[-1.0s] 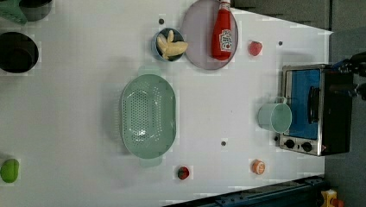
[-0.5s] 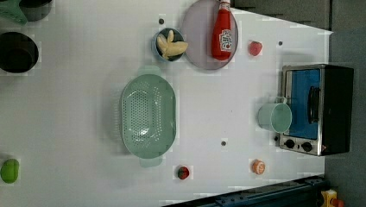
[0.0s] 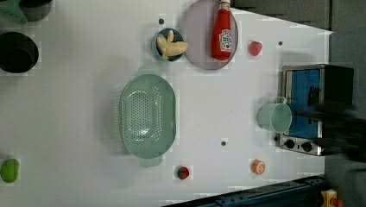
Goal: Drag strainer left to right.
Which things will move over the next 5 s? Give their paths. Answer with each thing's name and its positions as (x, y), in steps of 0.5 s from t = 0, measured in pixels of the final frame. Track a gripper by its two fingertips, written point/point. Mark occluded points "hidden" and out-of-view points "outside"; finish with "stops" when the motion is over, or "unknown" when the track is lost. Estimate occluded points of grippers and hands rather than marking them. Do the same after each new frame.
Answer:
green oval strainer: (148, 116) (148, 116) (148, 116) (148, 116) (148, 116) (156, 115) (177, 113) (196, 112) (214, 111) (232, 110) (242, 112)
black robot gripper: (294, 113)/(310, 141) (177, 129)/(197, 156) (164, 120)/(176, 147) (150, 110)/(156, 138) (152, 108)/(155, 135) (162, 106)/(164, 132) (181, 103)/(183, 129) (199, 101)/(200, 126) (215, 100)/(216, 124) (231, 99)/(233, 122) (239, 102)/(242, 124)

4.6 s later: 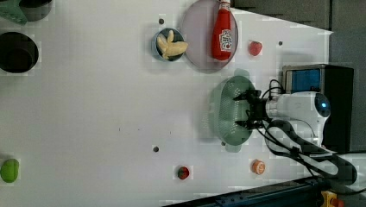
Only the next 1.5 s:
green oval strainer: (234, 110) (243, 112) (249, 113) (249, 113)
black robot gripper: (233, 99)/(234, 122) (240, 102)/(243, 125) (264, 103)/(270, 126) (315, 98)/(324, 126)

